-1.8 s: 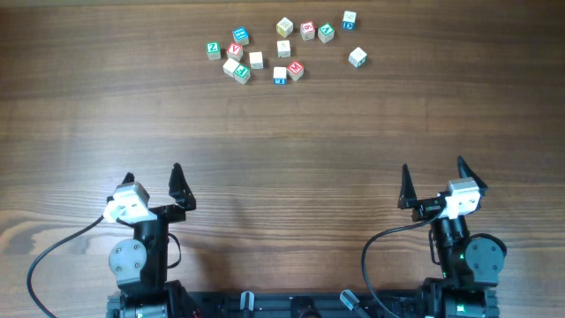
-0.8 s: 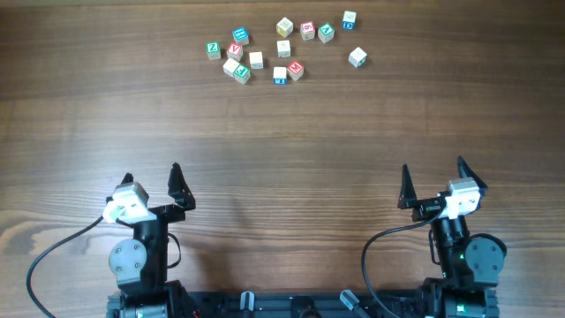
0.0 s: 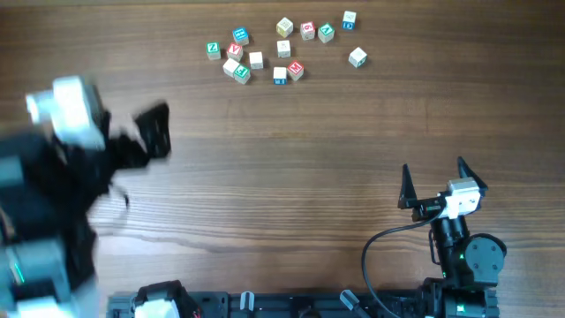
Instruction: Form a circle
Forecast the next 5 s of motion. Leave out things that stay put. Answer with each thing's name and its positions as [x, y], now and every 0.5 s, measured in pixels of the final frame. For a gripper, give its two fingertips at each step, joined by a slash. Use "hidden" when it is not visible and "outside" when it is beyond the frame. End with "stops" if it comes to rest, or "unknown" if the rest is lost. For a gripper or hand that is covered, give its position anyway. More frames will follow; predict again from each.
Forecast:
white block with red side: [231, 67] [231, 67] [231, 67] [231, 67] [229, 71] [204, 82] [166, 117] [186, 166] [192, 175] [196, 172] [199, 166]
robot's left gripper: [112, 110]/[165, 103] [194, 24]/[230, 12] [214, 67]/[246, 50] [216, 71]/[242, 56] [220, 69]/[237, 59] [211, 75]/[218, 71] [161, 116]/[170, 110] [182, 165]/[190, 160] [187, 172]/[194, 168] [189, 170]/[196, 165] [196, 164]/[202, 160]
robot's right gripper: [407, 165]/[457, 157] [407, 165]/[458, 157] [407, 165]/[458, 157] [407, 165]/[458, 157] [407, 165]/[458, 157] [407, 165]/[458, 157] [418, 163]/[471, 157] [444, 168]/[459, 151] [450, 167]/[443, 152] [382, 184]/[413, 157] [362, 215]/[389, 169]

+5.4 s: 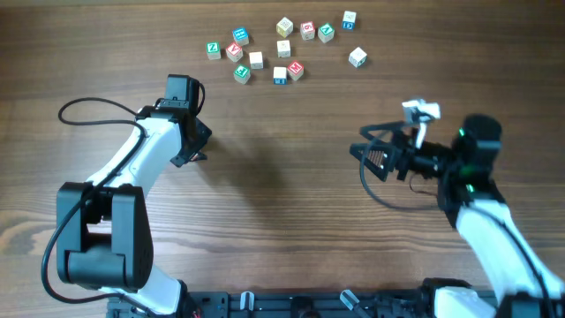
white block with green side: [283, 49] [283, 49] [283, 49] [283, 49] [283, 49] hidden [284, 85] hidden hidden hidden [232, 155]
robot's left gripper: [187, 149]/[192, 144] [187, 154]/[196, 141] [136, 139]/[157, 98] [97, 134]/[120, 90] [114, 123]/[140, 84] [114, 123]/[140, 84] [109, 118]/[136, 79] [81, 134]/[103, 91] [82, 136]/[103, 93] stops
robot's right gripper: [352, 149]/[360, 131] [328, 146]/[332, 147] [323, 134]/[348, 147] [306, 43]/[343, 48] [262, 33]/[298, 32] [277, 45]/[290, 45] [281, 63]/[291, 62] [218, 169]/[227, 165] [220, 154]/[230, 149] [224, 162]/[248, 152] [297, 33]/[330, 40]

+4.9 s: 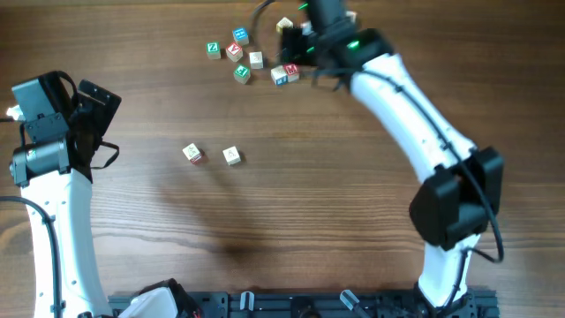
red M block: [291, 72] [291, 72] [291, 72] [291, 75] [316, 100] hidden hidden hidden hidden hidden [204, 194]
robot's left gripper: [82, 138]/[104, 95] [97, 143]/[119, 102] [103, 141]/[126, 101] [103, 141]/[126, 101] [106, 151]/[132, 112] [20, 183]/[37, 127] [65, 148]/[74, 99] [69, 150]/[79, 101] [66, 155]/[79, 107] [103, 136]/[110, 121] [125, 135]/[125, 135]
robot's right gripper: [284, 38]/[319, 42] [281, 47]/[303, 66] [290, 57]/[304, 77] [290, 64]/[297, 74] [323, 91]/[330, 93] [232, 159]/[240, 157] [194, 177]/[203, 173] [204, 187]/[213, 185] [185, 205]/[216, 195] [235, 131]/[273, 131] [263, 142]/[272, 142]

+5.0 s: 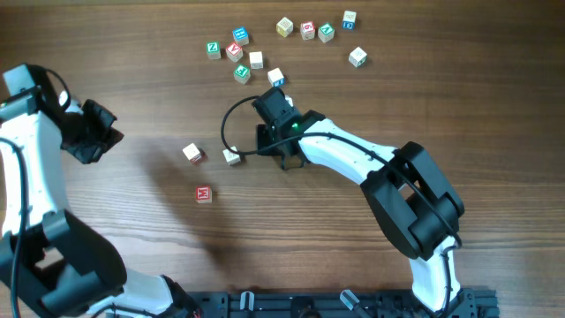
white block with green side: [232, 155] [232, 155] [231, 155] [231, 155] [231, 156] [229, 156] [227, 157] [225, 158] [223, 158] stops
robot's left gripper: [123, 135]/[123, 135] [144, 130]/[144, 130] [143, 132]/[143, 131] [158, 112]/[158, 112] [176, 129]/[176, 129] [182, 138]/[182, 138] [184, 142]/[184, 142] [184, 144]/[185, 144] [191, 143]/[191, 143] stops
robot's right gripper: [263, 142]/[273, 142] [251, 145]/[252, 145] [248, 147]/[248, 147] [247, 148]/[248, 148] [247, 148]/[248, 148] [243, 153]/[243, 153] [237, 159]/[237, 159] [234, 160]/[235, 160] [234, 156]/[234, 156] [231, 156]/[231, 156] [229, 155]/[229, 154]

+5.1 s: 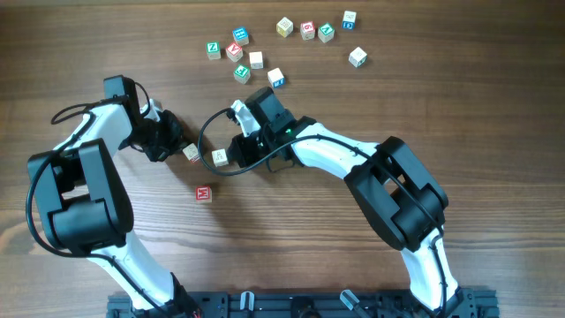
robot's right gripper: [228, 155]/[228, 155] [230, 156]/[230, 156] [226, 160]/[226, 160] [232, 157]/[232, 157] [233, 154]/[233, 154] [229, 155]/[229, 155] [228, 159]/[228, 159] [223, 158]/[224, 158] [220, 161]/[220, 161] stops

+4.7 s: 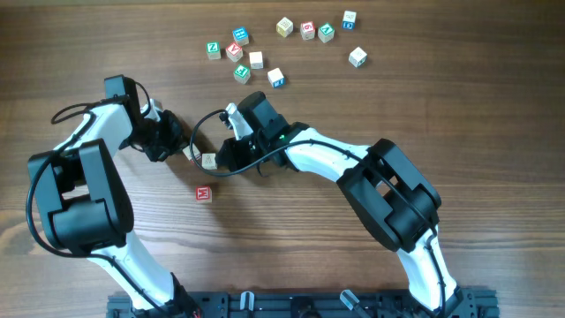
robot's left gripper: [191, 143]/[191, 143] [191, 143]/[191, 143] [191, 143]/[191, 143] [191, 144]/[191, 144] [191, 144]/[191, 144] [191, 148]/[191, 148] [173, 128]/[173, 128] [202, 113]/[202, 113] [203, 135]/[203, 135] [202, 142]/[202, 142] [202, 141]/[202, 141]
robot's right gripper: [217, 161]/[217, 161] [222, 159]/[222, 159] [221, 160]/[221, 160] [218, 160]/[218, 160] [216, 159]/[216, 159] [217, 160]/[218, 160] [226, 158]/[227, 158] [265, 130]/[265, 130] stops

